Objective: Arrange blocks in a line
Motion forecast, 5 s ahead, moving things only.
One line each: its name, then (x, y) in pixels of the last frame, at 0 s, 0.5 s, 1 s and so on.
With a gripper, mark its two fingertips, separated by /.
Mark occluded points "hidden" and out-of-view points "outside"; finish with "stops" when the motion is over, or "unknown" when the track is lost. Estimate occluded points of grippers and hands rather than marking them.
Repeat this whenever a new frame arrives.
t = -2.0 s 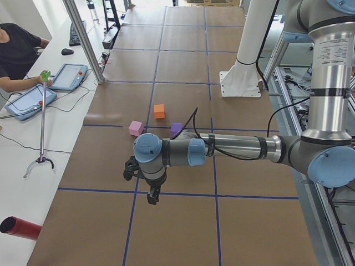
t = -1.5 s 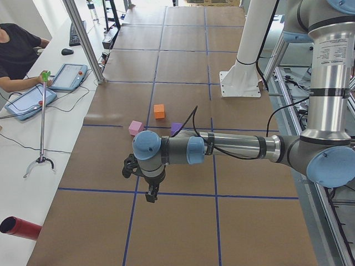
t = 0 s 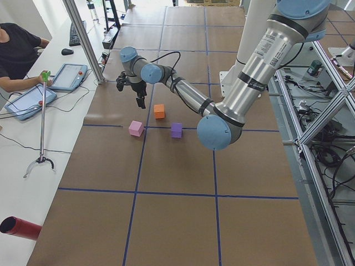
orange block: (159, 111) (159, 111) (159, 111) (159, 111) (159, 111) (159, 111) (159, 111) (158, 112) (156, 112) (154, 112) (154, 119)
robot's left gripper: (144, 109)/(145, 97) (148, 108)/(149, 97) (154, 111)/(155, 100) (156, 113)/(158, 103) (159, 115)/(160, 105) (158, 117)/(159, 107) (159, 117)/(160, 107) (154, 115)/(155, 109) (152, 107)/(154, 100) (152, 113)/(154, 107) (154, 124)/(156, 117)

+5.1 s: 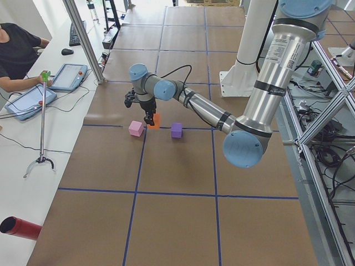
orange block: (154, 121) (153, 124) (155, 126) (158, 128) (160, 130) (160, 130) (160, 130) hidden hidden hidden (160, 130)
robot's left gripper: (153, 125)/(155, 118) (155, 128)/(156, 121) (159, 131)/(161, 124) (159, 134)/(160, 127) (159, 134)/(160, 127) (158, 135)/(160, 124) (156, 135)/(159, 123) (148, 131)/(151, 118) (140, 147)/(146, 132) (145, 193)/(153, 173) (155, 208)/(161, 187)

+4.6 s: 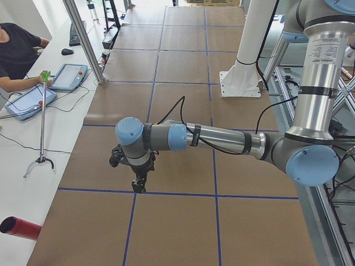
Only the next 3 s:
robot's left gripper: (147, 198)/(155, 178) (155, 208)/(162, 187) (156, 209)/(162, 188) (157, 209)/(162, 188) (157, 208)/(161, 186) (156, 207)/(160, 186) (154, 206)/(159, 184)

